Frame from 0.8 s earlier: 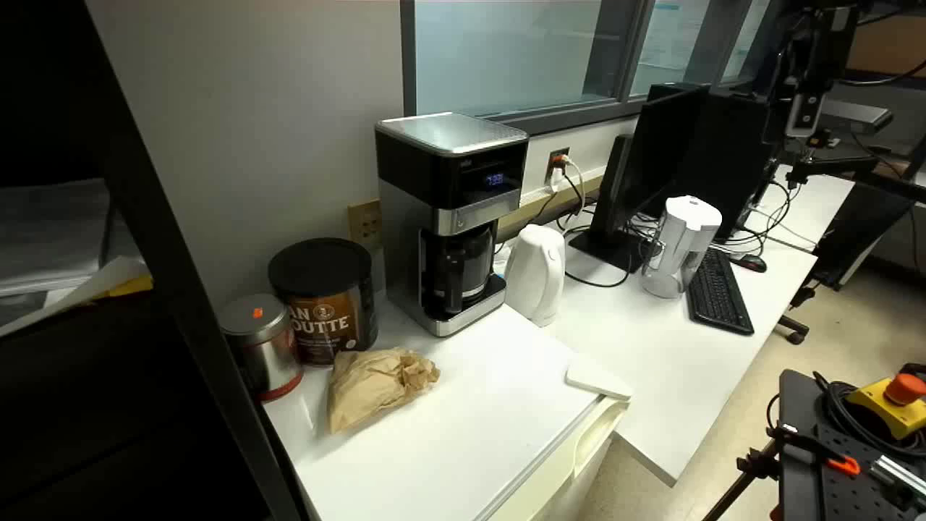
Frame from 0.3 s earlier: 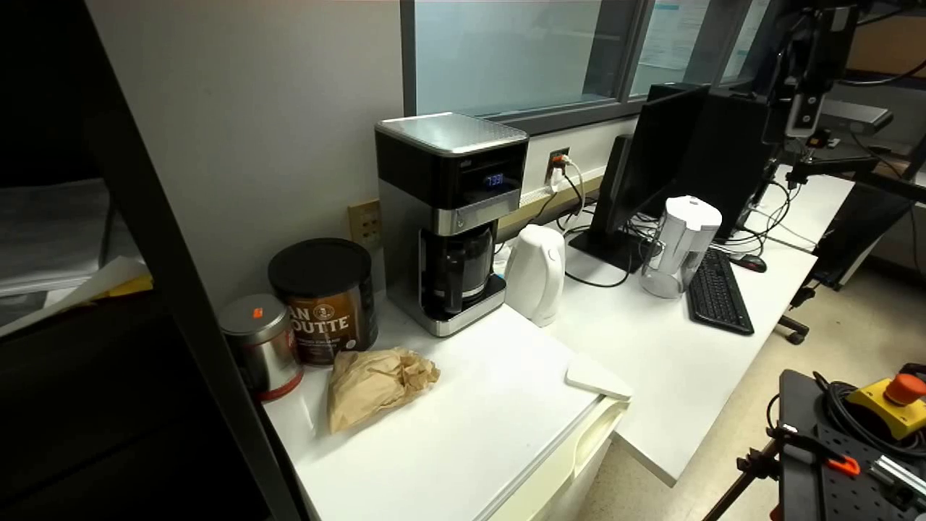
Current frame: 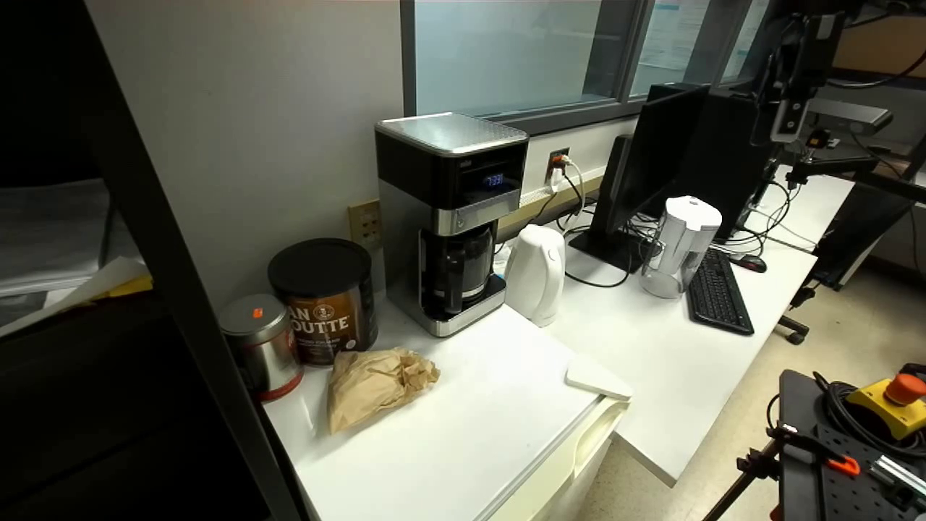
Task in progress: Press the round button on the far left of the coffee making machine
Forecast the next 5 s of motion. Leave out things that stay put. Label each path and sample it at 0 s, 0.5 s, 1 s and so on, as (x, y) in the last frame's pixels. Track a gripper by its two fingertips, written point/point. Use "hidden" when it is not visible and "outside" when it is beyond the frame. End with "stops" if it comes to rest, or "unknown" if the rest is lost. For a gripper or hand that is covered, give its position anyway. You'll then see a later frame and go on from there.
gripper: (762, 147)/(779, 145) (697, 175)/(703, 193) (658, 199)/(661, 230) (626, 223)/(627, 234) (586, 216)/(586, 216) (547, 205)/(547, 206) (518, 216)/(518, 216) (493, 226)/(493, 227) (478, 227)/(477, 227) (468, 227)/(468, 227) (464, 227)/(464, 228)

